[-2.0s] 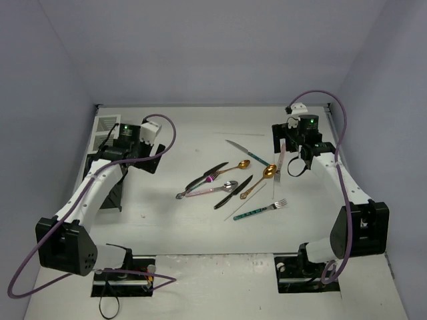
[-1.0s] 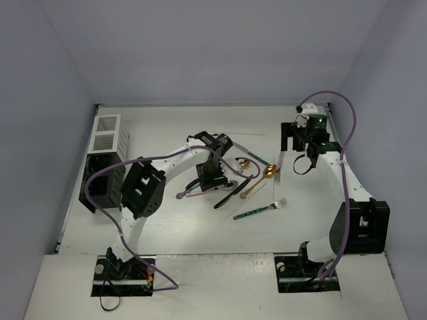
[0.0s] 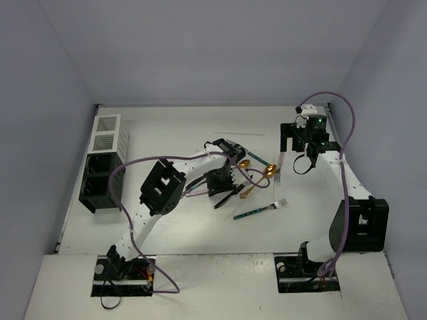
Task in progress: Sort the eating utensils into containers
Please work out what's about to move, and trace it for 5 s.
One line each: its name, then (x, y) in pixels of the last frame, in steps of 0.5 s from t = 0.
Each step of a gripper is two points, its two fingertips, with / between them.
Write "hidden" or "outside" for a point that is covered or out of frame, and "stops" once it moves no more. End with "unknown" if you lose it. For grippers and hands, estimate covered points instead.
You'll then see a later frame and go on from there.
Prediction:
pink-handled silver spoon: (213, 189) (213, 189) (225, 167) (151, 115) (108, 93) (102, 105) (103, 114) (99, 115) stops
robot's left gripper: (209, 190)/(211, 197) (212, 190)/(213, 194) (218, 175)/(219, 178) (121, 80)/(124, 81) (100, 92)/(103, 92) (101, 100)/(104, 100) (100, 112)/(114, 113) (86, 80)/(104, 83) (186, 156)/(192, 165) (197, 183)/(201, 190) (199, 185)/(203, 192)

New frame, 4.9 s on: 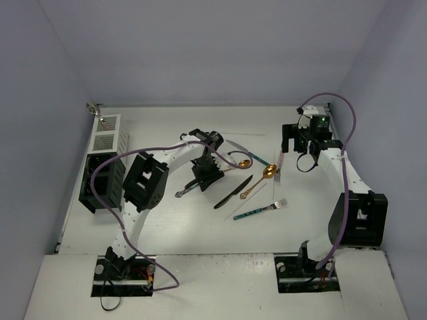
iridescent purple fork: (198, 185) (198, 186) (198, 187) (163, 140) (136, 123) (113, 125) (98, 128) (100, 131) (99, 134) (96, 137) (96, 137)
robot's left gripper: (199, 184)/(203, 191) (200, 182)/(203, 188) (199, 184)/(200, 186) (206, 150)/(207, 152) (100, 117)/(102, 117) (91, 111)/(94, 111) (98, 127)/(100, 126) (86, 123)/(99, 122) (152, 104)/(164, 113) (185, 163)/(189, 173) (193, 172)/(196, 182)

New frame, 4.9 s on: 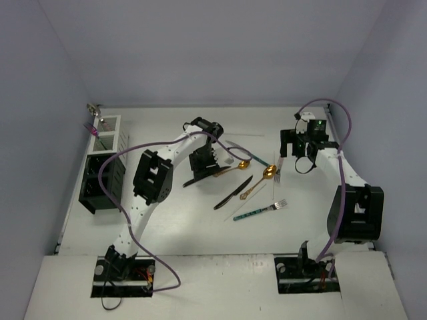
black knife: (207, 175) (207, 175) (207, 175) (207, 175) (210, 175) (173, 150) (124, 128) (89, 131) (88, 138) (91, 146) (93, 150)
robot's left gripper: (193, 171)/(196, 181) (198, 176)/(200, 184) (198, 177)/(200, 182) (199, 179)/(200, 181) (201, 179)/(203, 182) (186, 148)/(188, 150) (111, 139)/(114, 140) (92, 139)/(96, 140) (91, 142)/(95, 143) (96, 156)/(100, 156) (96, 159)/(100, 158)

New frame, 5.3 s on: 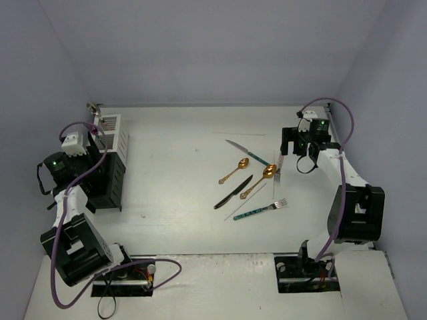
black knife: (234, 192) (234, 192) (234, 192) (234, 192) (234, 192) (232, 192) (217, 195) (207, 196) (199, 197) (193, 197) (193, 191)
robot's left gripper: (92, 160)/(104, 158) (74, 135)/(91, 134) (168, 152)/(178, 160) (210, 186)/(218, 198) (224, 188)/(230, 198) (229, 195)/(233, 202) (220, 200)/(222, 202) (195, 191)/(197, 193) (188, 198)/(191, 202) (185, 199)/(187, 203) (187, 196)/(189, 198)
robot's right gripper: (281, 148)/(304, 147) (281, 148)/(304, 147) (282, 148)/(305, 147) (284, 150)/(307, 150) (287, 151)/(310, 151) stops

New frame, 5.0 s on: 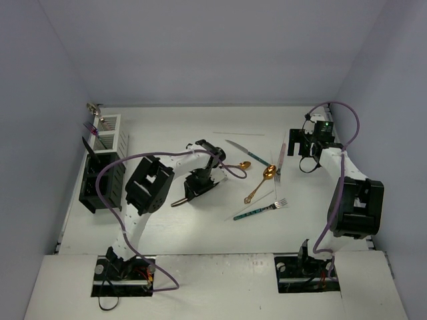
black knife: (195, 195) (160, 142) (114, 138) (97, 142) (93, 149) (88, 151) hidden hidden hidden hidden hidden
robot's left gripper: (186, 197)/(188, 200) (164, 149)/(167, 151) (100, 149)/(104, 149) (96, 151)/(100, 151) (96, 158)/(105, 156) (84, 132)/(99, 133) (114, 140)/(129, 146) (112, 142)/(128, 149) stops
robot's right gripper: (289, 150)/(312, 151) (289, 150)/(311, 151) (288, 150)/(310, 151) (287, 150)/(310, 151) (287, 150)/(310, 151) (287, 149)/(309, 149) (283, 146)/(294, 146) (282, 157)/(289, 157) (280, 157)/(289, 157) (281, 159)/(289, 159) (284, 161)/(287, 161)

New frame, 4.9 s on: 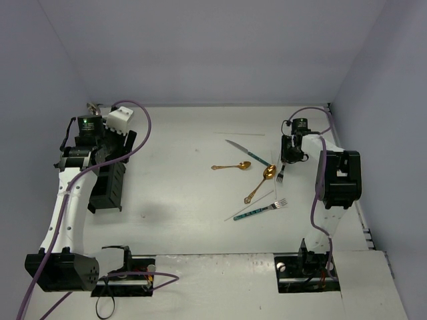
pink-handled silver fork: (284, 163) (276, 162) (248, 159) (226, 159) (222, 164) (222, 167) (221, 169) (221, 169) (212, 173) (134, 122) (99, 116)
thin white chopstick: (239, 133) (227, 134) stops
robot's left gripper: (113, 144)/(129, 151) (118, 141)/(134, 149) (165, 131)/(171, 147) (207, 178)/(199, 189) (223, 182)/(212, 191) (220, 175)/(210, 185) (222, 167)/(214, 178) (226, 170)/(223, 173) (219, 175)/(217, 177) (161, 112)/(163, 114) (68, 101)/(71, 100)
robot's right gripper: (283, 161)/(289, 161) (275, 157)/(277, 157) (246, 133)/(248, 133) (222, 157)/(224, 158) (217, 161)/(219, 161) (220, 162)/(222, 163) (217, 164)/(219, 165) (216, 164)/(218, 165) (211, 152)/(227, 159) (251, 120)/(267, 128) (251, 127)/(267, 133)

